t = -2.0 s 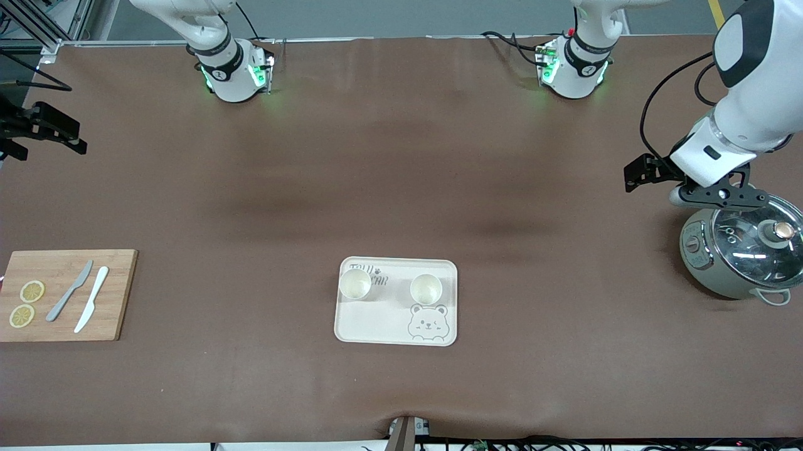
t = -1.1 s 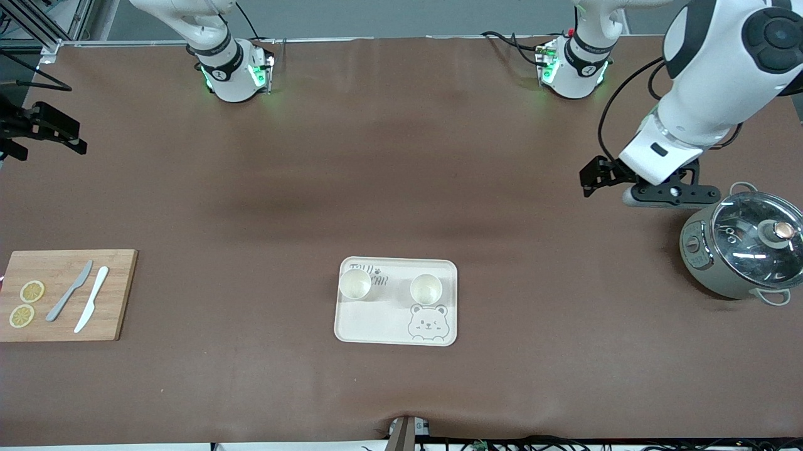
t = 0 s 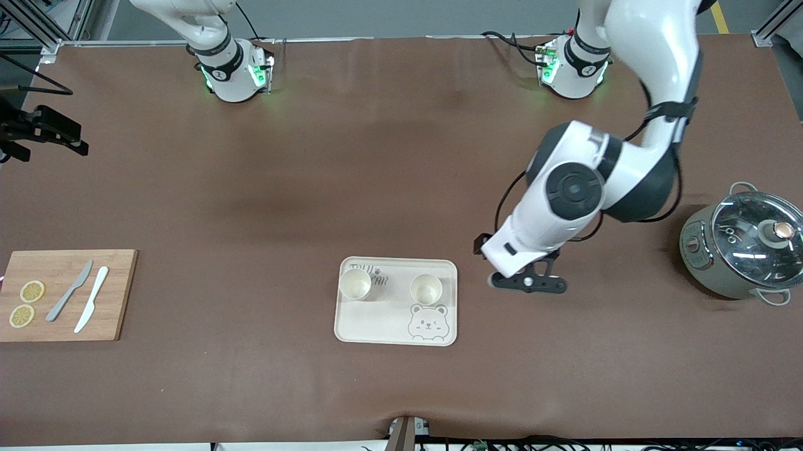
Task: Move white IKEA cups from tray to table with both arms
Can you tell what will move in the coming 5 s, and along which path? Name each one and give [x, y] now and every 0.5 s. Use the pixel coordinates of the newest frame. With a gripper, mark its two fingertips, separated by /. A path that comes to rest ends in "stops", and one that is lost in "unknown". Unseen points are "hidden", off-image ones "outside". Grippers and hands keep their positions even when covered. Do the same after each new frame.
robot's left gripper: [486, 255]/[528, 259] [454, 268]/[494, 272] [439, 283]/[477, 288] [433, 287]/[470, 292] [425, 289]/[461, 295] [426, 292]/[461, 297] [423, 295]/[458, 300] [422, 296]/[455, 300] [430, 299]/[440, 300] stops
robot's right gripper: [31, 156]/[85, 151] [34, 159]/[87, 153] [44, 172]/[94, 166] [39, 166]/[87, 162] [45, 165]/[94, 162] [63, 165]/[111, 164] [110, 188]/[150, 191] [145, 207]/[183, 216] [182, 226]/[215, 241] [240, 241]/[270, 261] [273, 248]/[300, 271]

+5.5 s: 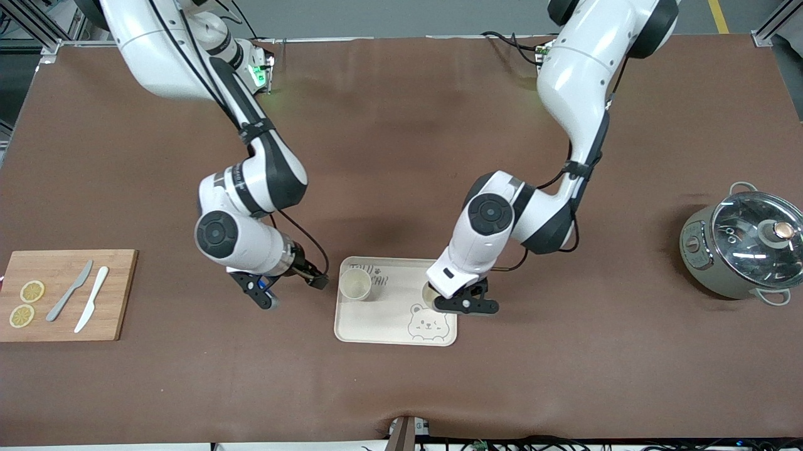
white cup: [355, 284] [355, 284] [355, 284] [355, 284] [354, 283] [321, 283] [261, 272] [212, 261] [190, 254] [184, 251] [182, 248]
white cup: [437, 293] [475, 276] [513, 259] [538, 250] [565, 232] [574, 216] [578, 209] [578, 206] [576, 207] [569, 206] [569, 201]
robot's left gripper: [449, 298]/[451, 298] [492, 279]/[493, 279] [525, 265]/[527, 265] [548, 258]/[550, 258] [579, 237]/[581, 237] [585, 220]/[587, 220] [589, 214]/[591, 214] [590, 209]/[591, 210] [586, 212]/[588, 213] [580, 211]/[581, 211] [580, 204]/[581, 204]
robot's right gripper: [299, 255]/[324, 278] [320, 255]/[344, 279] [333, 259]/[354, 280] [346, 266]/[356, 276] [347, 272]/[347, 273] [316, 274]/[317, 275] [247, 270]/[248, 271] [198, 259]/[199, 259] [174, 255]/[174, 255] [168, 250]/[169, 250] [164, 248]/[170, 248]

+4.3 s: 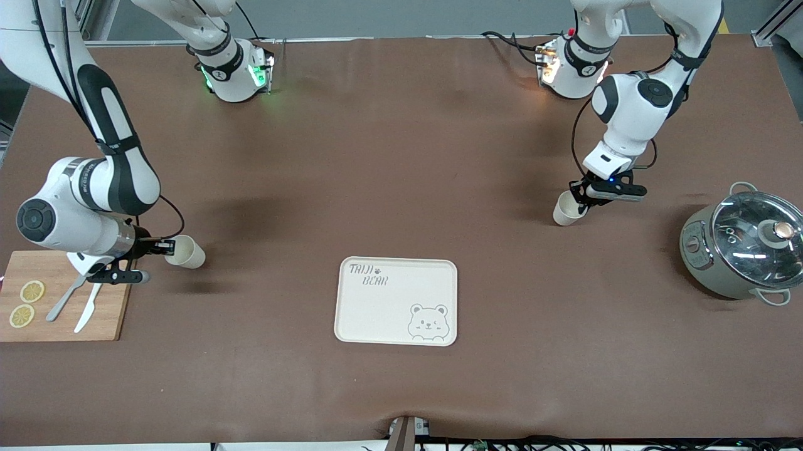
robot's left gripper: [580, 212]/[582, 212] [579, 206]/[580, 206] [580, 204]/[581, 204] [572, 202]/[590, 204] [566, 201]/[599, 205] [574, 204]/[610, 209] [571, 200]/[612, 203] [573, 189]/[619, 192] [622, 191]/[672, 196] [661, 185]/[711, 191] [645, 179]/[694, 183]
robot's right gripper: [169, 252]/[170, 252] [167, 248]/[168, 248] [149, 248]/[171, 248] [110, 268]/[148, 266] [90, 260]/[135, 255] [75, 221]/[123, 222] [53, 188]/[105, 189] [37, 152]/[91, 153] [43, 141]/[97, 142] stops

